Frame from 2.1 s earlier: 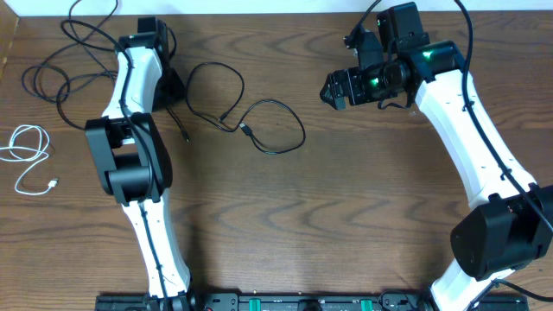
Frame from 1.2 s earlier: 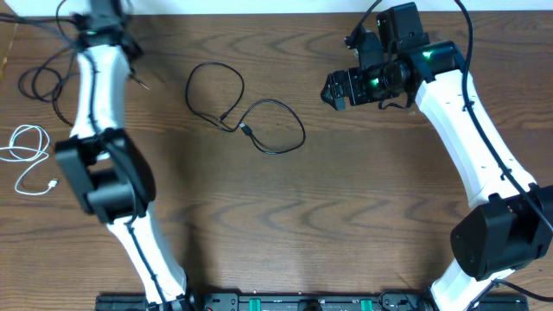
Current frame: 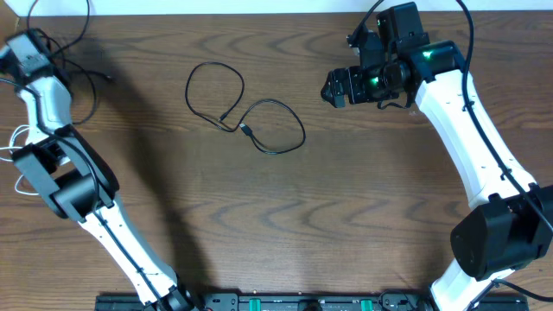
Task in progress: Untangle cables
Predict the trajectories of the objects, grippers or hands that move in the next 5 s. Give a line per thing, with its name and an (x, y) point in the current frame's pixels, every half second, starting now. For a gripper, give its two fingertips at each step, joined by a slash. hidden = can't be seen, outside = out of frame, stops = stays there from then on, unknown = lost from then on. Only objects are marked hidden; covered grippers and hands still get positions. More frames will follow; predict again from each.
long black cable: (65, 56) (68, 58) (84, 60) (106, 64) (116, 66) (133, 66) (142, 66) (147, 70) (155, 83) (160, 90) (160, 91)
robot's left gripper: (40, 92)/(41, 91) (51, 110)/(68, 92) (31, 85)/(58, 56) (31, 82)/(57, 60) (63, 74)/(96, 57) (83, 64)/(106, 47) (114, 96)/(119, 62) (126, 121)/(140, 94) (126, 139)/(149, 119) (148, 113)/(160, 102) (132, 80)/(157, 71)

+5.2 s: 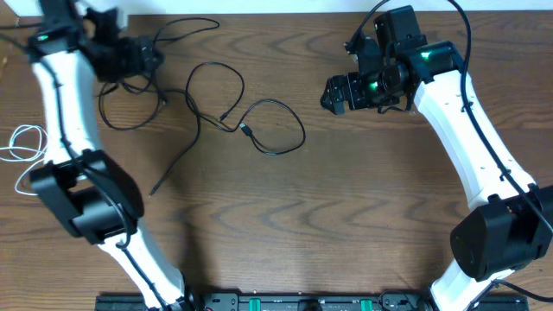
long black cable: (160, 92) (162, 92) (155, 98) (137, 108) (117, 113) (97, 118) stops
short black USB cable: (243, 111) (243, 111) (243, 111) (243, 111) (243, 111) (243, 111) (243, 111) (243, 111) (243, 111) (243, 111) (237, 101)
robot's left gripper: (135, 64)/(165, 56) (149, 65)/(158, 63) (157, 88)/(158, 87) (116, 100)/(118, 99) (90, 107)/(92, 106) (72, 75)/(92, 65) (89, 60)/(118, 46) (180, 91)/(220, 83) (205, 103)/(241, 106) (224, 112)/(258, 117) (237, 112)/(239, 112)
robot's right gripper: (323, 103)/(360, 97) (323, 103)/(359, 97) (323, 104)/(360, 98) (324, 104)/(360, 99) (323, 104)/(360, 98) (324, 105)/(360, 100) (324, 106)/(361, 101) (325, 110)/(362, 105) (325, 111)/(362, 106) stops

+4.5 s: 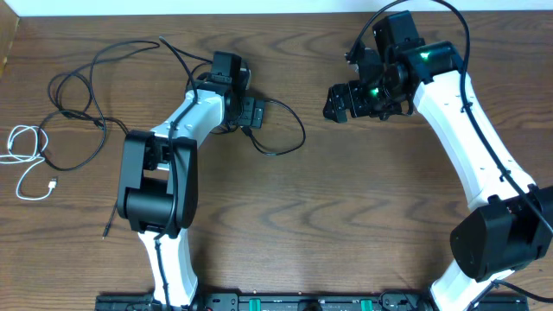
short black USB cable: (243, 111) (237, 101) (232, 91) (125, 63) (50, 125) (59, 178) (66, 190) (67, 196) (67, 200) stops
robot's left gripper: (224, 112)/(258, 117) (237, 112)/(239, 112) (218, 76)/(220, 76) (62, 54)/(64, 53) outside (31, 172)/(32, 171) (44, 186)/(45, 185) (35, 191)/(48, 158) (17, 152)/(32, 116) (81, 151)/(104, 120) (122, 144)/(153, 119)
robot's right gripper: (325, 114)/(362, 109) (325, 114)/(362, 110) (325, 114)/(362, 110) (325, 114)/(362, 109) (325, 114)/(362, 109) (314, 120)/(351, 112) (313, 118)/(351, 110) (313, 118)/(351, 109) (314, 118)/(351, 109) (311, 112)/(349, 103) (311, 111)/(348, 102)

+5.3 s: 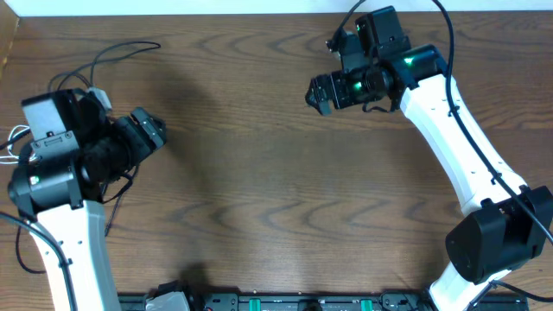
robot's left gripper: (130, 149)/(163, 124) (143, 147)/(175, 124) (140, 143)/(175, 125) (140, 145)/(176, 127) (141, 148)/(177, 130) (140, 145)/(175, 126) (140, 143)/(174, 124) (128, 148)/(165, 128) (128, 142)/(164, 121) (121, 132)/(158, 113) (101, 142)/(150, 124)
robot's right gripper: (307, 98)/(343, 88) (307, 100)/(344, 90) (308, 102)/(345, 93) (289, 62)/(327, 51) (289, 64)/(330, 54) (293, 74)/(333, 65) (294, 77)/(335, 68) (294, 86)/(335, 78) (296, 93)/(337, 85) (302, 104)/(343, 96) (342, 105)/(391, 95)

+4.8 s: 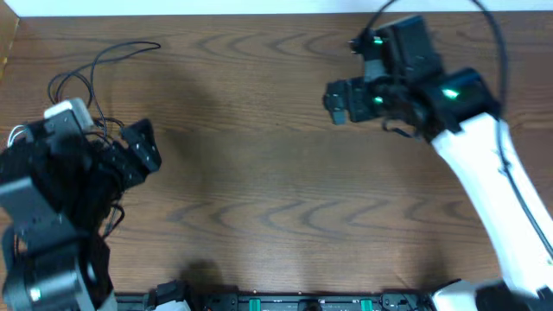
robot's left gripper: (103, 137)/(148, 120) (102, 141)/(151, 122) (102, 141)/(151, 122) (102, 141)/(151, 122) (102, 141)/(151, 122) (102, 141)/(151, 122) (103, 141)/(151, 122) (103, 141)/(151, 122) (117, 128)/(172, 121) (142, 166)/(190, 162) (150, 178)/(196, 174)
robot's right gripper: (325, 101)/(370, 92) (356, 108)/(408, 96) (366, 127)/(420, 115) (404, 103)/(466, 96) (413, 142)/(467, 133) (400, 179)/(446, 171) stops

